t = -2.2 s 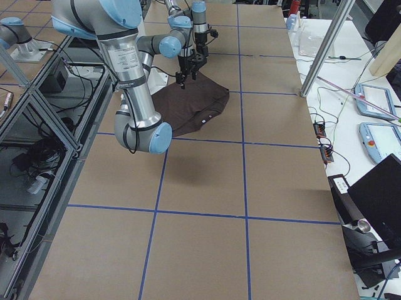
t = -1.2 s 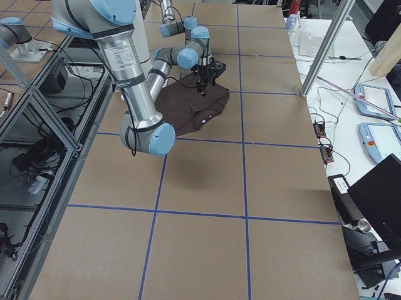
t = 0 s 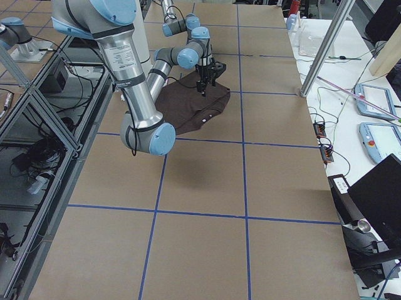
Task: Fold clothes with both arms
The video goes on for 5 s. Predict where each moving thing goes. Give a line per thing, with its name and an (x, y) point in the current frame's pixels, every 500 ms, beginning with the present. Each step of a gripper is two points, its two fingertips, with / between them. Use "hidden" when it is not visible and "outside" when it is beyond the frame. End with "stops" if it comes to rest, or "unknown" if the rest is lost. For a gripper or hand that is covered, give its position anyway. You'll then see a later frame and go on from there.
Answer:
dark brown T-shirt: (189, 103) (203, 98) (216, 93) (226, 90) (229, 90) stops
robot's left gripper: (198, 72)/(198, 72) (209, 66)/(209, 66) (237, 63)/(237, 63) (261, 68)/(261, 68) (261, 62)/(264, 64) (253, 56)/(256, 57) (245, 57)/(248, 58) stops
robot's right gripper: (213, 87)/(204, 96) (213, 87)/(204, 96) (213, 86)/(204, 95) (212, 83)/(203, 93) (208, 79)/(200, 89) (204, 87)/(196, 97) (201, 93)/(192, 101) (195, 95)/(188, 103) (194, 96)/(187, 103) (192, 98)/(189, 102) (191, 100)/(191, 100)

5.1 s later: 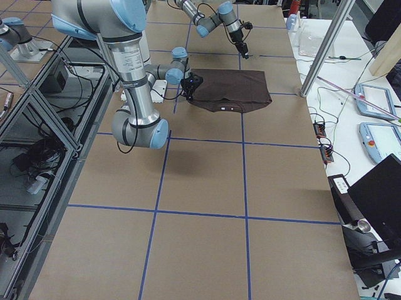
robot's left gripper: (245, 58)/(247, 59) (245, 58)/(247, 59) (245, 58)/(247, 59) (245, 58)/(247, 59) (245, 58)/(247, 59) (244, 57)/(247, 58) (237, 53)/(240, 54) (217, 61)/(220, 62) (201, 66)/(204, 68) (192, 67)/(195, 70) (190, 68)/(193, 71)

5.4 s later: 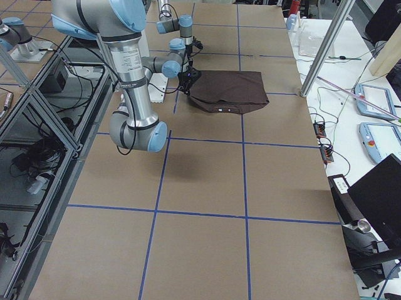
dark brown T-shirt: (227, 91) (227, 91) (227, 91) (223, 91) (217, 91) (215, 91) (219, 89) (223, 90) stops
robot's left gripper: (186, 70)/(189, 72) (186, 71)/(188, 73) (189, 72)/(189, 72) (191, 68)/(191, 68) (181, 53)/(181, 53) (192, 55)/(192, 55) (210, 53)/(210, 53) (231, 59)/(231, 59) (248, 57)/(252, 59) (247, 51)/(251, 55) (245, 49)/(249, 52)
robot's right gripper: (188, 95)/(188, 95) (188, 95)/(188, 95) (188, 95)/(188, 95) (188, 94)/(188, 94) (179, 86)/(179, 86) (196, 83)/(196, 83) (217, 83)/(217, 83) (233, 89)/(233, 89) (257, 87)/(252, 93) (263, 85)/(256, 95) (265, 81)/(259, 91)

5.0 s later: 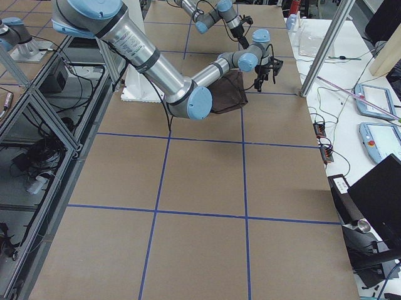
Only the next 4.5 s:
robot's left gripper: (245, 49)/(249, 52) (243, 50)/(246, 54) (246, 37)/(245, 43) (248, 11)/(245, 16) outside/(237, 3) outside/(231, 2) outside/(227, 1) outside/(227, 1) outside/(227, 0) outside/(227, 3)
robot's right gripper: (265, 81)/(259, 92) (265, 80)/(259, 91) (262, 100)/(259, 112) (262, 131)/(262, 147) (248, 159)/(250, 177) (233, 167)/(236, 185) (225, 171)/(229, 190) (223, 173)/(226, 193) (223, 173)/(224, 193) (227, 175)/(227, 195)

